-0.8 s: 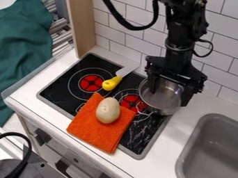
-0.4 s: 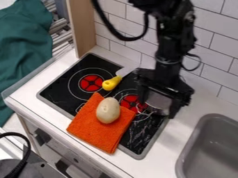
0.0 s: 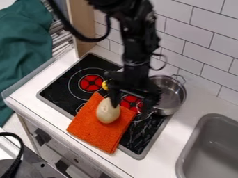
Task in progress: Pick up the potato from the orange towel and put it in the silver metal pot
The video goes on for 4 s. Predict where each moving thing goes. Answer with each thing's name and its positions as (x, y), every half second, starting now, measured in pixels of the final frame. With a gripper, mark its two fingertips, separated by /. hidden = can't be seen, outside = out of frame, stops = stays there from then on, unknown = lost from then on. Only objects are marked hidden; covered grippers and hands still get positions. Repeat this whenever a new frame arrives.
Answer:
beige potato: (108, 110) (107, 111) (109, 110) (109, 110) (126, 90) (150, 70) (170, 79) (164, 90) (162, 91)
black robot gripper: (115, 108)/(144, 117) (102, 111)/(130, 119) (96, 114)/(123, 122) (95, 116)/(121, 124) (112, 95)/(138, 103) (136, 72)/(162, 83) (157, 77)/(184, 89) (152, 84)/(181, 95) (148, 86)/(178, 97)

